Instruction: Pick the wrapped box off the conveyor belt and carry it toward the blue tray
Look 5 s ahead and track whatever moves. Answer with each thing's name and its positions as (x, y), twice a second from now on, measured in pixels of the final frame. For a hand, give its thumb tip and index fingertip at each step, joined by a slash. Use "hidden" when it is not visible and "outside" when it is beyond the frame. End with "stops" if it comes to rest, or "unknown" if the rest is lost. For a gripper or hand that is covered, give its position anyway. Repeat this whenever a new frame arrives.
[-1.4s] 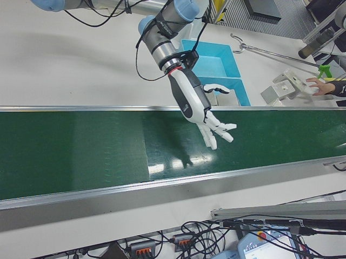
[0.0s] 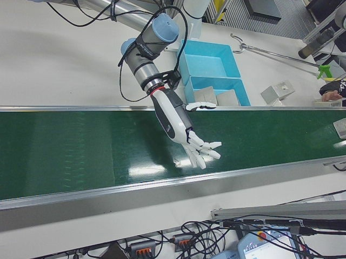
plastic-wrapped box: (345, 126) (345, 126) (344, 125) (341, 125) (337, 125) (332, 125) (327, 125) (323, 125) (319, 125) (313, 125) (307, 125)
plastic-wrapped box: (330, 106) (332, 105) (333, 104) (333, 103) (332, 103) (332, 103) (333, 102) stops
white five-fingered robot hand: (216, 106)/(221, 144) (219, 107)/(225, 143) (223, 107)/(230, 143) (223, 106)/(229, 147) (221, 104)/(227, 152) (222, 102)/(229, 150) (224, 100)/(230, 148) stops
human hand: (328, 100)/(322, 102) (326, 100)/(320, 101) (324, 99)/(317, 100) (322, 99)/(316, 99) (322, 98)/(315, 98) (321, 98)/(315, 98) (321, 97)/(314, 98) (322, 96)/(316, 98) stops

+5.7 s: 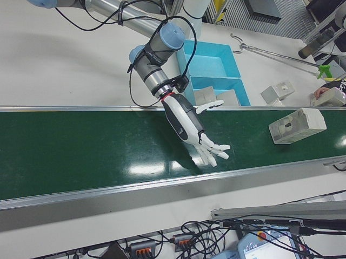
plastic-wrapped box: (297, 126) (291, 126) (284, 126) (276, 126) (269, 127) (261, 127) (253, 128) (244, 128) (235, 128) (229, 127) (223, 125)
white five-fingered robot hand: (224, 101)/(230, 147) (224, 102)/(230, 147) (223, 102)/(229, 147) (223, 103)/(229, 147) (223, 103)/(229, 147) (223, 103)/(229, 147) (223, 103)/(229, 146) (223, 104)/(229, 146) (221, 111)/(228, 145) (217, 112)/(226, 143) (213, 111)/(223, 140)

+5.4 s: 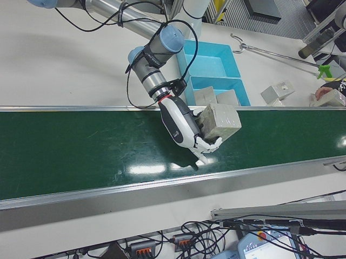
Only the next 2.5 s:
plastic-wrapped box: (218, 124) (240, 97) (262, 69) (268, 62) (274, 55) (279, 47)
white five-fingered robot hand: (210, 110)/(221, 138) (233, 85)/(244, 109) (256, 61)/(266, 81) (261, 52)/(274, 74) (266, 44)/(283, 68) (271, 36)/(291, 62)

